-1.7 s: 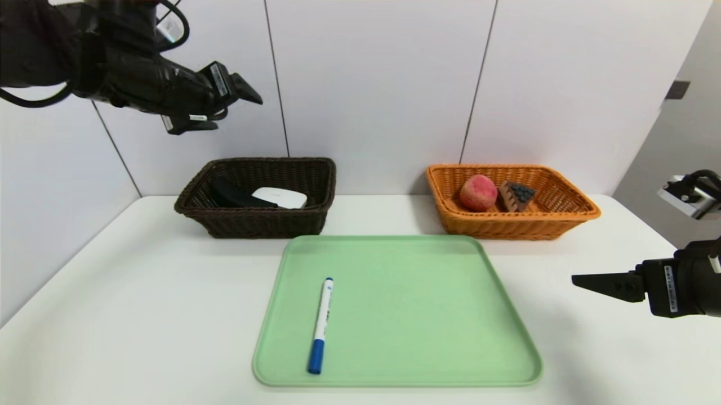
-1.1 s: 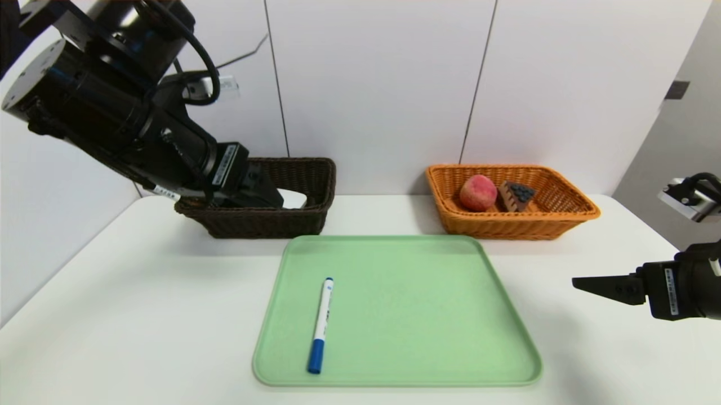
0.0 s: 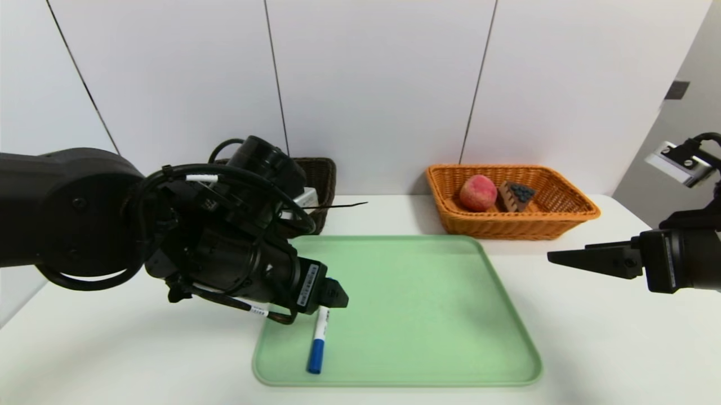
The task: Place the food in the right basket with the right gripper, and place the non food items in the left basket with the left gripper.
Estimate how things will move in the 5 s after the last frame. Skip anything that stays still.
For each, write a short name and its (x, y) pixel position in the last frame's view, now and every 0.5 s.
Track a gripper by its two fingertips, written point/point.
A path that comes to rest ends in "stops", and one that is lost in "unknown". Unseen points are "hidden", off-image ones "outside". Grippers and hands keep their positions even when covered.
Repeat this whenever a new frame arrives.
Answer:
white marker with blue cap: (321, 325) (321, 325) (321, 325) (321, 325) (321, 325) (321, 325) (324, 319) (328, 308) (342, 205) (271, 151) (270, 178)
robot's left gripper: (286, 283)/(344, 299) (302, 290)/(364, 300) (301, 298)/(364, 307) (304, 309)/(365, 319) (302, 313)/(362, 324) (304, 316)/(358, 326) (328, 322)/(333, 323) (329, 304)/(334, 304) (342, 201)/(347, 200) (271, 146)/(274, 143) (257, 170)/(259, 167)
robot's right gripper: (560, 261)/(596, 252) (559, 270)/(598, 262) (568, 283)/(610, 277) (571, 283)/(613, 277) (574, 285)/(617, 280) (575, 284)/(618, 279) (578, 284)/(621, 279) (581, 288)/(624, 282) (581, 293)/(625, 287) (581, 291)/(626, 285) (584, 296)/(631, 291)

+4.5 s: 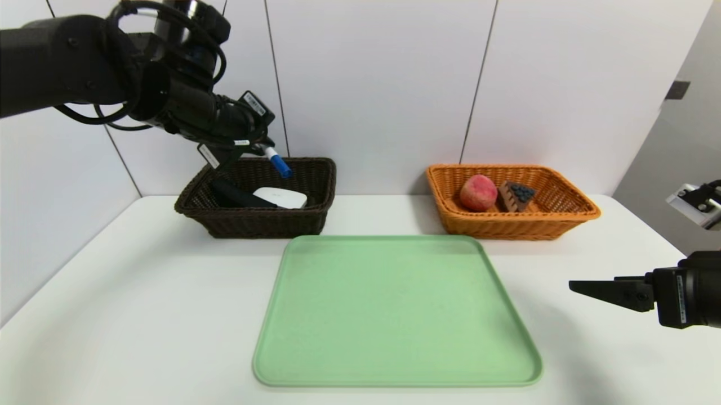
white marker with blue cap: (266, 147) (270, 180) (274, 205) stops
robot's left gripper: (267, 148)/(270, 145) (257, 171)/(259, 168) (250, 190)/(266, 169) (207, 123)/(243, 93) (137, 131)/(193, 143) outside/(54, 262) outside outside outside outside outside
robot's right gripper: (581, 291)/(626, 285) (584, 296)/(631, 291) (585, 297)/(633, 293) (588, 284)/(635, 278) (598, 199)/(650, 179) (638, 223)/(710, 205) outside outside stops

